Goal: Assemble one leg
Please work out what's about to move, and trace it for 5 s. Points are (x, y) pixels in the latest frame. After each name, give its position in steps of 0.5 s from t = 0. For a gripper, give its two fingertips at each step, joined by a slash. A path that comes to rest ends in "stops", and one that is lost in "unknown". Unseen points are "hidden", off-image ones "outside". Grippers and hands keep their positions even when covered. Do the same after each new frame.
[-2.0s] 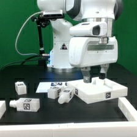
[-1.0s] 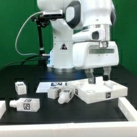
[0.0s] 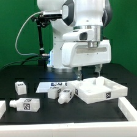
white square tabletop: (98, 89) (98, 89) (98, 89) (99, 89) (100, 84) (92, 67) (86, 67) (92, 75) (92, 80) (95, 97) (96, 104)
gripper: (81, 80)/(95, 77) (80, 85)/(93, 82) (77, 94)/(91, 89) (81, 96)/(92, 92) (85, 92)/(86, 92) (63, 69)/(65, 68) (59, 68)/(61, 68) (60, 78)/(62, 77) (59, 79)/(61, 79) (65, 101)/(67, 101) (64, 106)/(66, 106)

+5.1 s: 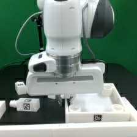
white square tabletop: (96, 104) (99, 110) (99, 111) stops
gripper: (65, 106)/(67, 106) (67, 113)/(69, 113) (63, 113)/(71, 113) (54, 108)/(77, 109) (51, 91)/(74, 92) (40, 86)/(60, 88) (36, 79)/(54, 82) (34, 82)/(50, 86) (38, 85)/(53, 89) (42, 88)/(57, 92) (42, 89)/(58, 93)

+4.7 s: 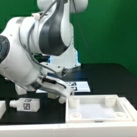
white table leg with tags: (56, 92) (55, 91) (59, 81) (67, 76) (77, 74) (88, 74) (107, 80) (119, 84) (121, 90) (121, 96) (121, 101)
gripper: (42, 89)/(57, 93) (45, 90)/(54, 92) (47, 87)/(54, 89) (67, 67)/(76, 68) (71, 69)/(80, 69) (83, 63)/(95, 63) (102, 66)/(114, 66) (109, 70)/(121, 70) (118, 79)/(129, 79) (116, 82)/(128, 82) (114, 87)/(126, 88)

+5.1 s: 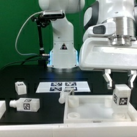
white square tabletop: (97, 112) (97, 112) (96, 112) (96, 112) (96, 112) (96, 112) (97, 112) (98, 112) (100, 113) stops
white table leg with tags: (121, 101) (120, 102) (119, 103) (118, 104) (118, 104) (118, 104) (119, 104) (121, 104) (124, 105) stops
gripper: (115, 88)/(127, 88) (116, 91)/(127, 91) (104, 91)/(126, 91) (99, 87)/(125, 87) (106, 93)/(132, 93) (111, 94)/(127, 94) (114, 93)/(126, 95) (120, 94)/(126, 97) (121, 92)/(130, 97) (114, 93)/outside (108, 97)/(136, 97)

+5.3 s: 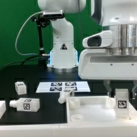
gripper: (114, 97)/(130, 97) (116, 96)/(126, 99) (120, 95)/(123, 99) (117, 94)/(131, 100) (112, 96)/(136, 100) (112, 97)/outside (120, 97)/(131, 99) (125, 97)/(130, 101) (126, 97)/(129, 101) (118, 96)/outside (112, 97)/outside

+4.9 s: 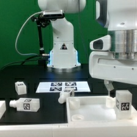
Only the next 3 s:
gripper: (114, 97)/outside (112, 99)/outside (118, 100)/(129, 102) (120, 98)/(124, 102) (123, 98)/(122, 102) (123, 97)/(122, 102) (130, 80)/(132, 87)

